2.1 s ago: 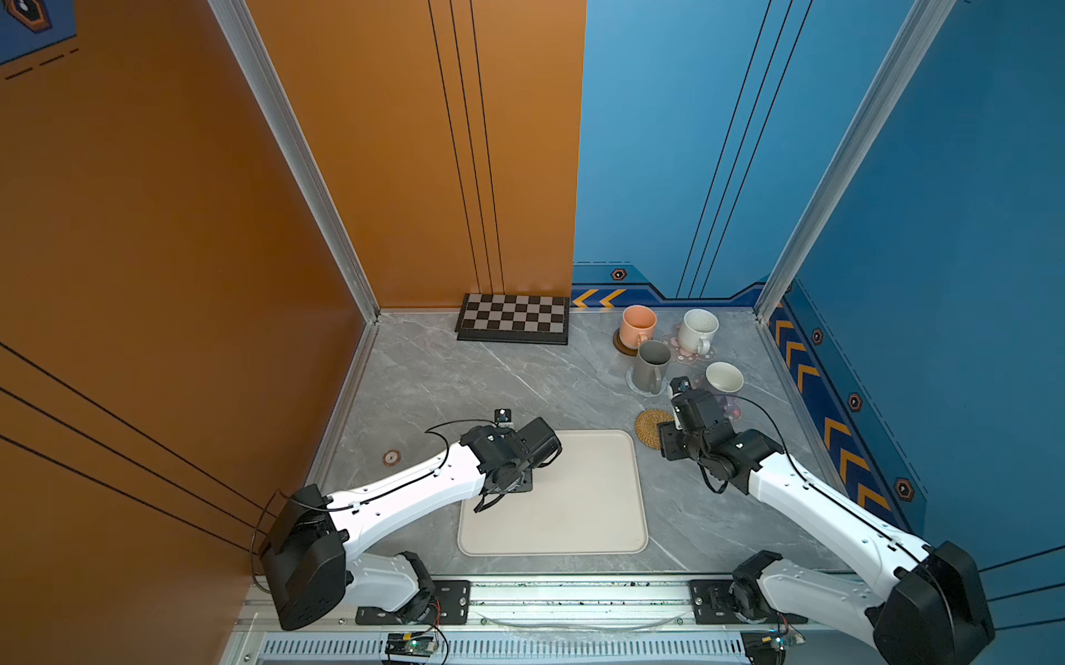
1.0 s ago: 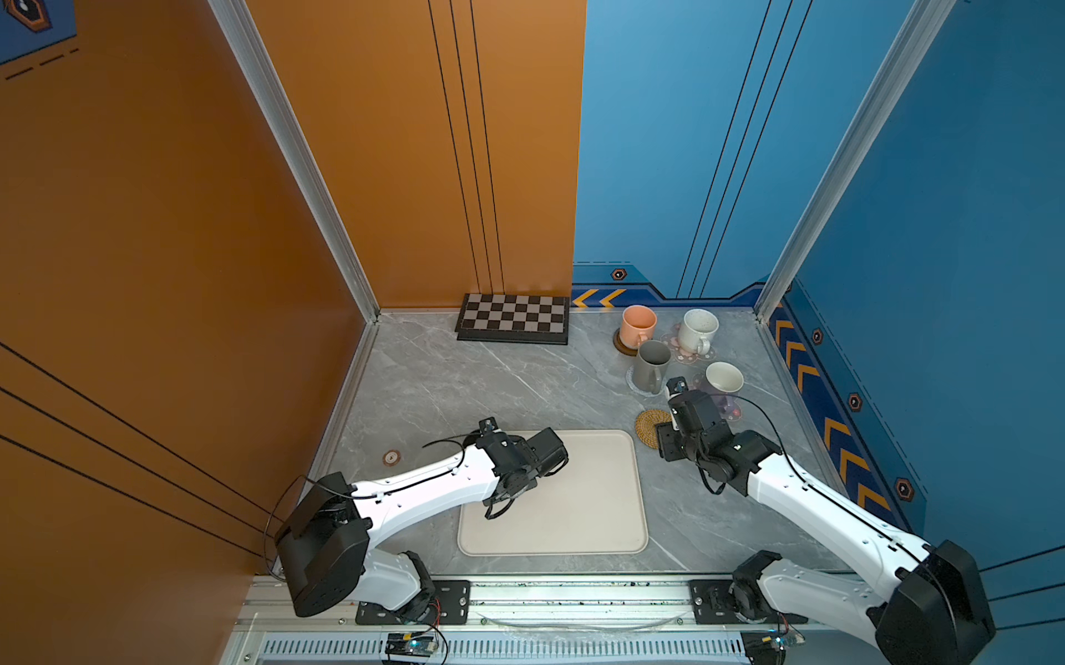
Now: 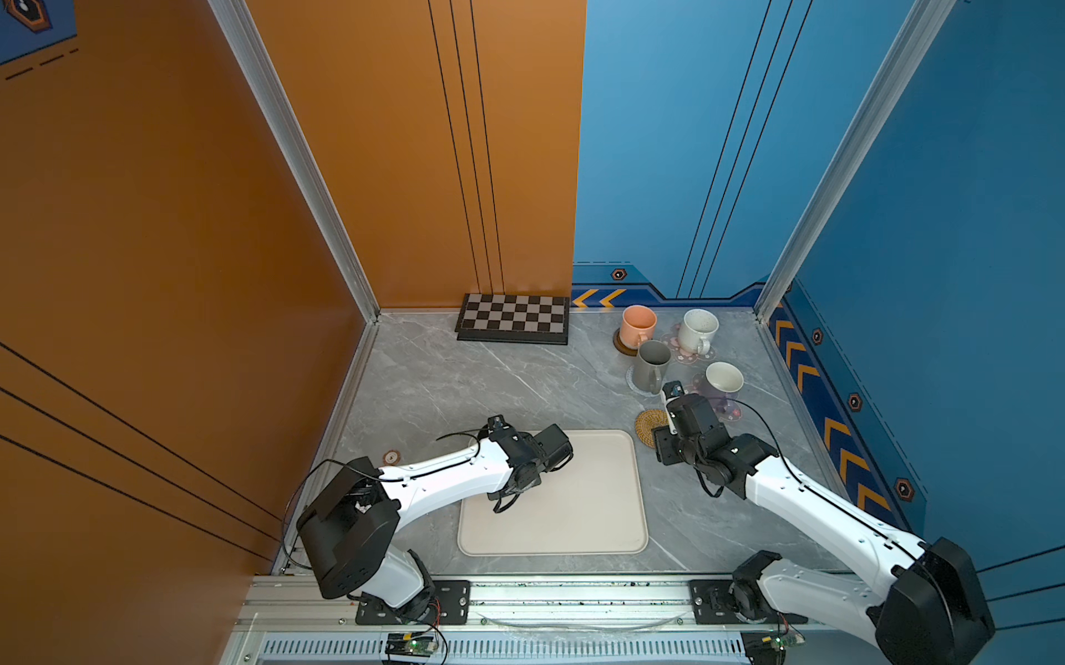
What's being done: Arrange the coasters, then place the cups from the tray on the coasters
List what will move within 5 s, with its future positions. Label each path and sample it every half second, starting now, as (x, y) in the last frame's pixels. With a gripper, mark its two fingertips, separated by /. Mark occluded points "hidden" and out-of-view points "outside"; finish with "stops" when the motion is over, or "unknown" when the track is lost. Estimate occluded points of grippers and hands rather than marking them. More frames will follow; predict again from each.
black mug: (553, 454) (571, 457) (621, 434) (657, 420) (673, 415) (682, 414) stops
robot's left gripper: (502, 478)/(508, 476) (530, 479)/(537, 479) (584, 457)/(590, 458) (622, 442)/(629, 444) (644, 441)/(650, 443) (651, 443)/(658, 444) (656, 440)/(662, 442) stops
robot's right gripper: (655, 436)/(681, 430) (668, 436)/(697, 431) (710, 421)/(744, 427) (733, 422)/(767, 436) (736, 422)/(769, 437) (734, 422)/(767, 437) stops

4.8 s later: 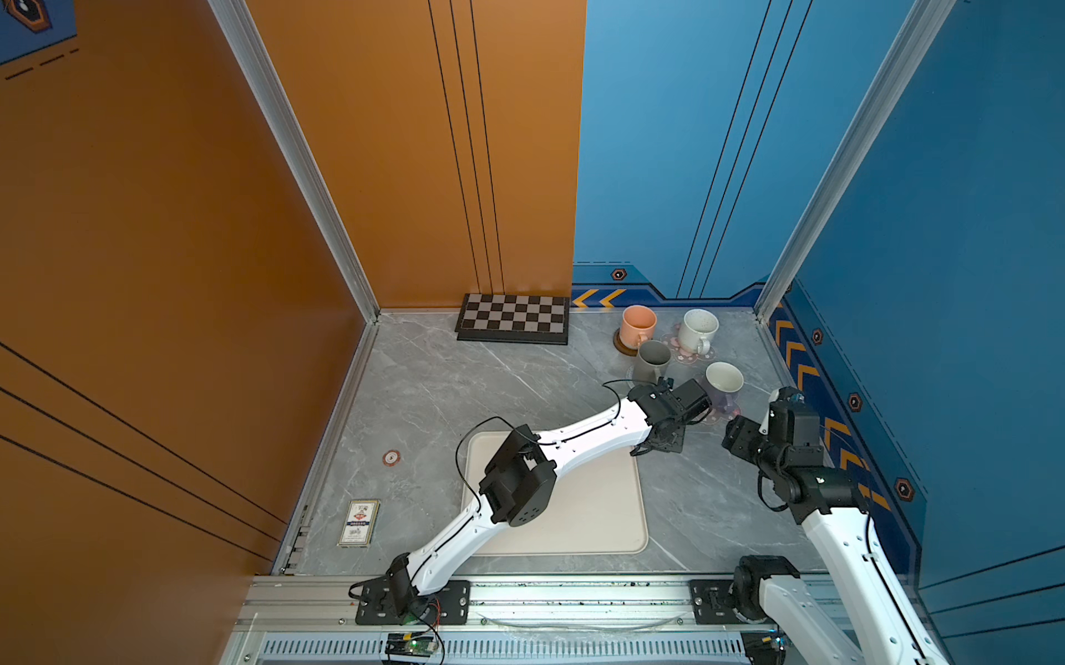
black mug: (689, 412) (689, 412) (693, 415) (697, 416) (700, 416) (701, 416) (701, 416) (675, 418) (668, 419) stops
robot's left gripper: (654, 437)/(662, 439) (650, 436)/(669, 439) (648, 440)/(672, 445) (652, 441)/(677, 445) (663, 440)/(688, 444) (667, 442)/(691, 446) (671, 444)/(694, 447) (626, 442)/(651, 447) (452, 412)/(496, 404) (370, 422)/(415, 402) (371, 405)/(414, 386)
robot's right gripper: (729, 425)/(760, 440) (730, 424)/(761, 439) (730, 425)/(761, 440) (731, 429)/(762, 444) (732, 428)/(763, 443) (731, 429)/(762, 444) (732, 428)/(763, 443) (728, 428)/(759, 444) (728, 404)/(760, 418) (739, 384)/(785, 400) (745, 379)/(796, 392)

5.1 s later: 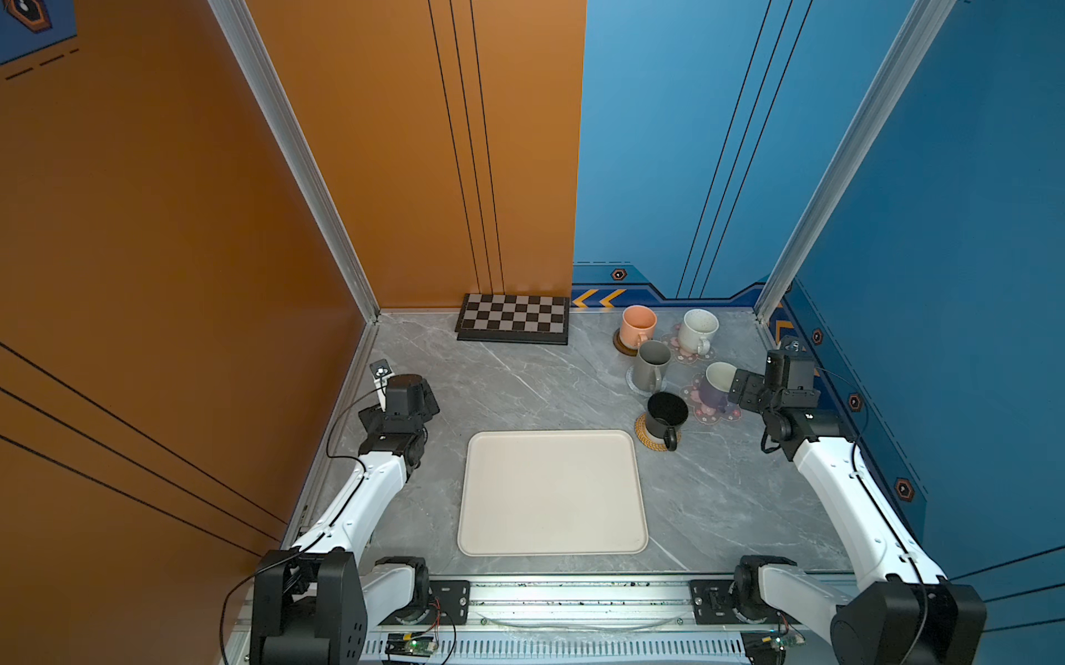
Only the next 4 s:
robot's left gripper: (375, 410)/(416, 391) (386, 414)/(427, 401) (390, 414)/(432, 403) (392, 414)/(433, 403) (395, 412)/(437, 402) (397, 410)/(439, 401) (410, 403)/(450, 398) stops
robot's right gripper: (743, 380)/(793, 395) (733, 401)/(779, 416) (711, 404)/(754, 416) (698, 395)/(740, 402) (691, 400)/(733, 405) (700, 394)/(743, 403) stops

